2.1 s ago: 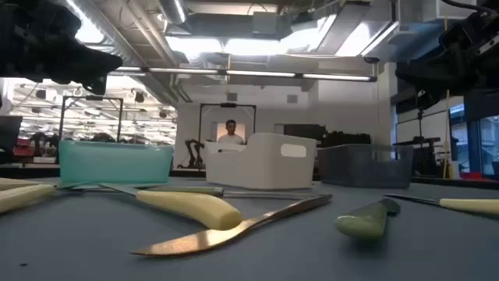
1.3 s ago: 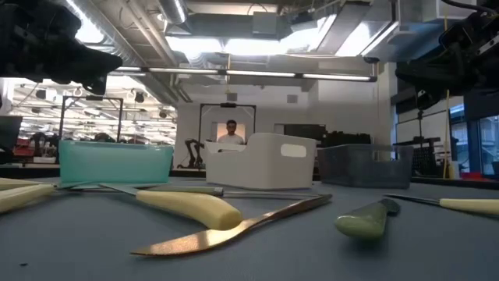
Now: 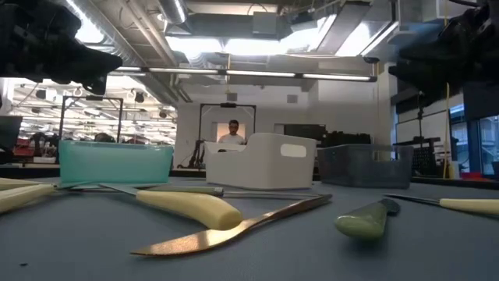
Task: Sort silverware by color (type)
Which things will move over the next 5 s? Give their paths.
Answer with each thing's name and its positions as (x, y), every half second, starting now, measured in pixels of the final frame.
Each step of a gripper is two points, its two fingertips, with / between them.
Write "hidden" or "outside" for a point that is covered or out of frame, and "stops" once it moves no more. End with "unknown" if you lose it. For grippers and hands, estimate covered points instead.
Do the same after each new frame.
robot's right gripper: (400, 54)/(389, 70) (417, 5)/(395, 37) outside (403, 8)/(398, 43) (448, 34)/(441, 65) outside outside outside outside stops

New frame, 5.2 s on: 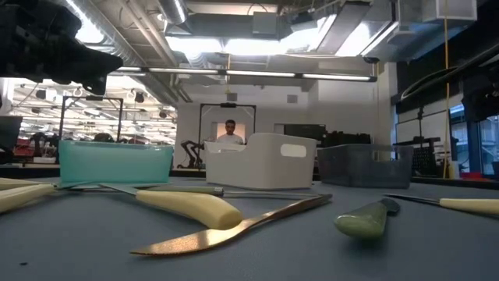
gold knife: hidden hidden hidden hidden hidden hidden (471, 139) (437, 103) (413, 119) (406, 138) (398, 142)
yellow-handled knife: (458, 205) (458, 205) (458, 205) (458, 205) (457, 205) (451, 205) (447, 205) stops
robot's right gripper: outside outside outside outside outside outside outside (438, 101)/(438, 101) (415, 121)/(415, 121) (407, 142)/(407, 142) (390, 141)/(391, 141)

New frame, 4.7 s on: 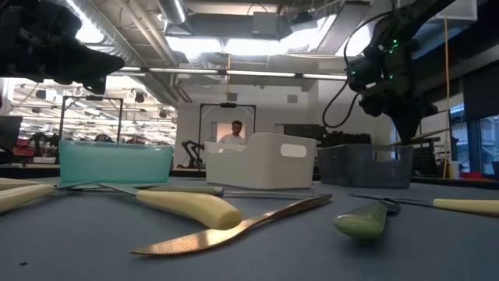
gold knife: (405, 142) (394, 142) (388, 149) (389, 154) stops
robot's left gripper: (123, 63)/(123, 63) (124, 64)/(124, 64) (124, 64)/(124, 64) (124, 64)/(124, 64) (124, 64)/(124, 64) (129, 52)/(126, 48) (132, 14)/(126, 1) (173, 17)/(173, 4) (176, 33)/(186, 16) (60, 77)/(90, 63) outside/(16, 143)
robot's right gripper: (405, 142)/(406, 142) (390, 142)/(390, 142) (386, 154)/(386, 154) (386, 156)/(386, 156) (383, 155)/(388, 157) (385, 154)/(391, 157) (365, 123)/(370, 126) (335, 91)/(339, 95) (318, 70)/(318, 74) (335, 92)/(331, 97) (338, 78)/(331, 84)

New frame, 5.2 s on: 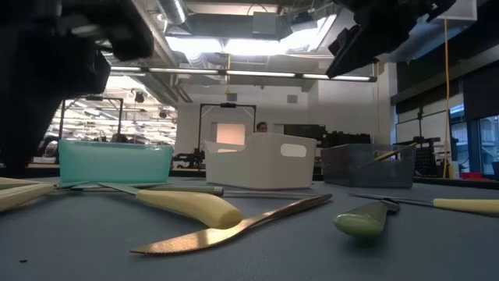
yellow-handled knife: (28, 194) (28, 194) (28, 194) (28, 193) (34, 192) (41, 181) (51, 124) (63, 80) (76, 73) (94, 98) (91, 123)
robot's left gripper: outside/(12, 172) outside/(33, 181) outside/(21, 182) outside outside outside/(3, 197) (0, 121)/(23, 114) (39, 56)/(53, 52) (59, 71)/(68, 68) (70, 94)/(75, 92) (71, 118)/(73, 118)

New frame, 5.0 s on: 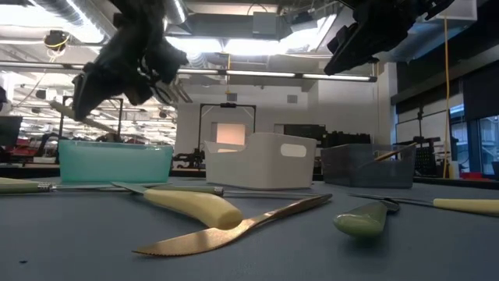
yellow-handled knife: (91, 123) (93, 136) (98, 143) (95, 149) stops
robot's left gripper: (71, 118)/(73, 118) (71, 129)/(72, 130) (77, 134)/(79, 135) (77, 134)/(79, 135) (76, 134)/(80, 135) (76, 134)/(80, 135) (76, 134)/(80, 135) (73, 132)/(77, 133) (80, 119)/(86, 118) (162, 86)/(171, 78) (210, 56)/(217, 45)
robot's right gripper: (336, 66)/(327, 73) (335, 66)/(327, 73) (335, 66)/(327, 73) (335, 66)/(327, 72) (335, 66)/(327, 72) (335, 66)/(327, 72) (335, 66)/(327, 72) (335, 66)/(327, 73) (335, 66)/(327, 73) (336, 65)/(328, 75) (387, 78)/(380, 101)

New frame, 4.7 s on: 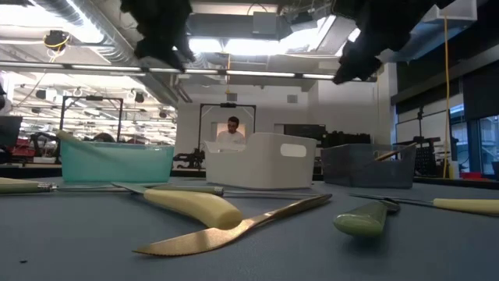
yellow-handled knife: (447, 205) (447, 205) (447, 205) (447, 205) (447, 205) (446, 204) (445, 200) (444, 197) (428, 160) (391, 76) (319, 25)
robot's left gripper: (188, 69)/(196, 60) (213, 64)/(221, 53) (226, 76)/(235, 66) (229, 72)/(238, 62) (229, 71)/(238, 61) (229, 71)/(238, 61) (229, 71)/(238, 61) (229, 71)/(238, 61) (229, 71)/(237, 61) (229, 48)/(232, 33) (243, 30)/(248, 11)
robot's right gripper: (346, 67)/(338, 83) (416, 80)/(410, 104) (485, 87)/(477, 112) outside outside outside outside outside outside (402, 79)/(404, 84) (320, 30)/(323, 36)

